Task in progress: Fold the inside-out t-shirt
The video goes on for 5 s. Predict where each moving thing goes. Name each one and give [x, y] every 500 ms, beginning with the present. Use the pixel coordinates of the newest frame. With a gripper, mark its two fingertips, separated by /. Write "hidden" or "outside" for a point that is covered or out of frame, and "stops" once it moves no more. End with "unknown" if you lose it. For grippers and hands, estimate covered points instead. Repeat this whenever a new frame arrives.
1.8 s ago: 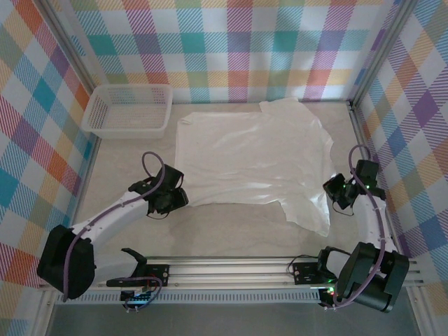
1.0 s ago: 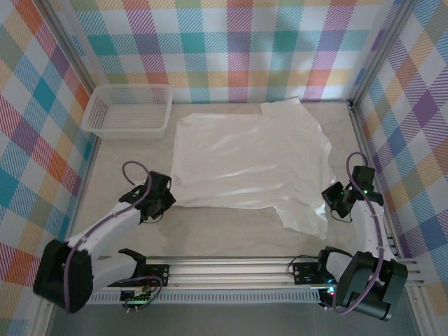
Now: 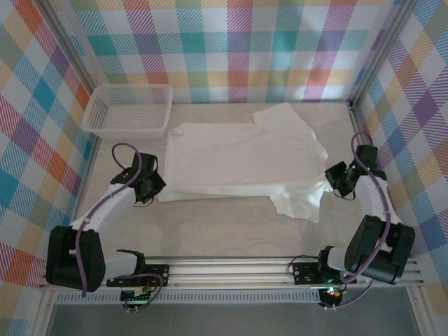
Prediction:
white t-shirt: [253, 160] [253, 160] [253, 158] [253, 158] [252, 156] [250, 154] [250, 154] [247, 163] [244, 174] [241, 185] [241, 187]
robot's left gripper: [155, 187]/[155, 187] [161, 179]/[162, 179] [162, 178]/[164, 177] [157, 165]/[166, 160] [171, 179]/[190, 173] [172, 178]/[192, 172] [188, 170]/[188, 170] [179, 200]/[179, 200] [164, 202]/[176, 196] [157, 170]/[180, 164] [154, 162]/[177, 155]
robot's right gripper: [328, 178]/[328, 178] [328, 174]/[328, 174] [326, 169]/[326, 170] [323, 178]/[330, 188] [295, 185]/[295, 185] [300, 126]/[307, 134] [323, 177]/[323, 177] [316, 197]/[316, 197] [307, 170]/[313, 174] [292, 140]/[302, 140] [293, 146]/[294, 146]

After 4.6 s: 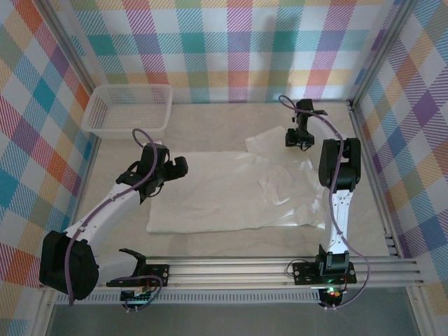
robot's left gripper: [157, 169]/[180, 163] [154, 159]/[178, 152] [158, 161]/[181, 154] [157, 160]/[180, 153] [156, 153]/[178, 149] [161, 160]/[173, 160] [161, 160]/[167, 161] [162, 159]/[162, 159] [155, 163]/[155, 163] [153, 171]/[153, 171] [154, 180]/[154, 180]
robot's right gripper: [290, 145]/[300, 145] [294, 146]/[294, 146] [293, 140]/[304, 141] [293, 148]/[299, 148] [298, 138]/[298, 138] [297, 141]/[297, 141] [297, 141]/[297, 141] [298, 142]/[298, 142] [304, 147]/[304, 147] [309, 156]/[310, 156] [311, 157]/[312, 157]

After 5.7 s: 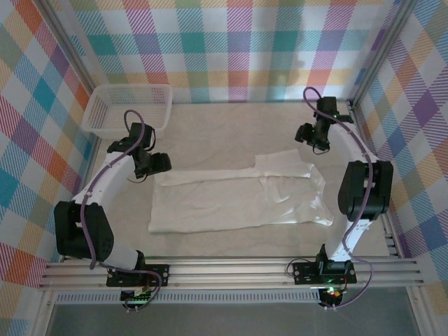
white t-shirt: [242, 196] [242, 196] [241, 196] [239, 198] [239, 198] [239, 198] [239, 198] [255, 176] [233, 178] [225, 178] [225, 178]
robot's left gripper: [149, 172]/[166, 167] [158, 172]/[180, 164] [157, 172]/[180, 164] [164, 173]/[186, 166] [166, 175]/[188, 169] [181, 180]/[190, 177] [195, 186]/[195, 186] [227, 145]/[227, 145] [237, 129]/[237, 129] [213, 129]/[220, 125] [187, 183]/[197, 178]
robot's right gripper: [301, 139]/[315, 144] [293, 152]/[293, 153] [307, 178]/[308, 178] [284, 161]/[296, 168] [264, 173]/[267, 175] [266, 188]/[272, 190] [288, 178]/[288, 178] [296, 175]/[296, 176] [238, 210]/[240, 211] [256, 204]/[264, 207] [255, 220]/[263, 223]

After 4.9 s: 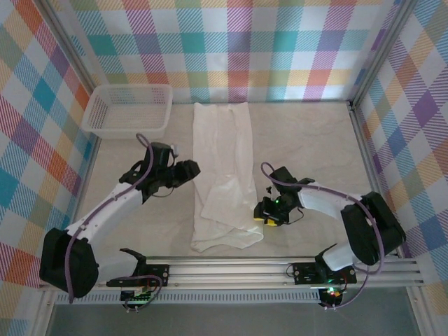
white t-shirt: [225, 178] [224, 178] [224, 178] [224, 181] [224, 177] [224, 156] [225, 148] [225, 144] [229, 164] [235, 188] [237, 193]
robot's left gripper: [190, 175]/[199, 170] [186, 223]/[200, 218] [195, 224]/[203, 219] [203, 220]/[203, 220] [201, 223]/[201, 223] [201, 144]/[201, 144] [189, 129]/[199, 122] [195, 162]/[204, 157] [203, 185]/[203, 184] [205, 204]/[216, 200] [210, 202]/[214, 201]
robot's right gripper: [256, 219]/[265, 222] [252, 214]/[252, 214] [251, 215]/[251, 215] [251, 215]/[251, 215] [260, 223]/[260, 223] [248, 136]/[249, 136] [244, 110]/[254, 115] [255, 161]/[266, 168] [258, 179]/[258, 179] [267, 193]/[277, 198] [261, 186]/[262, 187]

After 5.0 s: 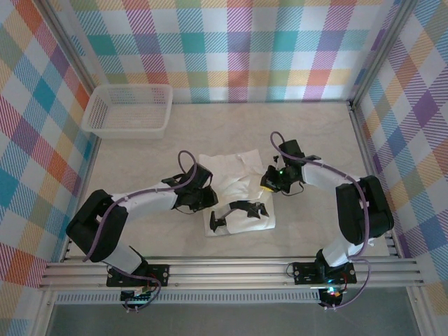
white t-shirt: [237, 193] [237, 193] [234, 192] [234, 192] [236, 192] [239, 192] [237, 160] [236, 126] [241, 159] [243, 177] [243, 178]
robot's left gripper: [210, 202]/[214, 201] [211, 190]/[211, 189] [202, 153]/[208, 147] [191, 161]/[206, 153] [209, 160]/[210, 160] [214, 158]/[215, 158] [215, 144]/[215, 144] [208, 151]/[208, 151] [214, 161]/[214, 161] [216, 168]/[221, 165] [206, 148]/[217, 144]
robot's right gripper: [261, 186]/[263, 187] [256, 173]/[256, 173] [248, 140]/[255, 144] [257, 149]/[267, 154] [256, 155]/[269, 160] [254, 154]/[264, 159] [251, 144]/[252, 144] [257, 144]/[257, 144] [261, 161]/[261, 161] [264, 166]/[269, 168] [261, 159]/[271, 163]

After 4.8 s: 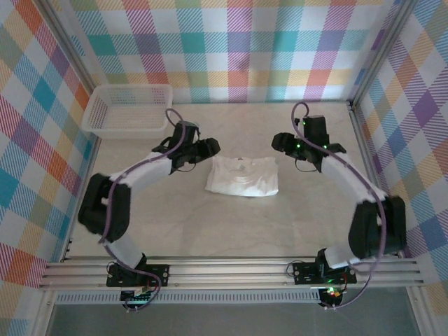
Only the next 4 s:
white t-shirt: [243, 177] [244, 178] [278, 172] [312, 166] [336, 144] [339, 129] [339, 129] [335, 116] [334, 115]
robot's left gripper: [207, 153]/[217, 148] [207, 175]/[218, 172] [279, 166]/[286, 164] [260, 159]/[274, 157] [206, 163]/[226, 164] [197, 169]/[219, 169] [189, 167]/[211, 167] [174, 171]/[199, 169] [120, 185]/[148, 176]
robot's right gripper: [274, 143]/[284, 147] [259, 179]/[269, 183] [311, 159]/[317, 172] [326, 168]/[330, 180] [324, 146]/[327, 151] [323, 138]/[330, 145] [350, 141]/[355, 149] [347, 114]/[353, 123] [330, 129]/[345, 141]

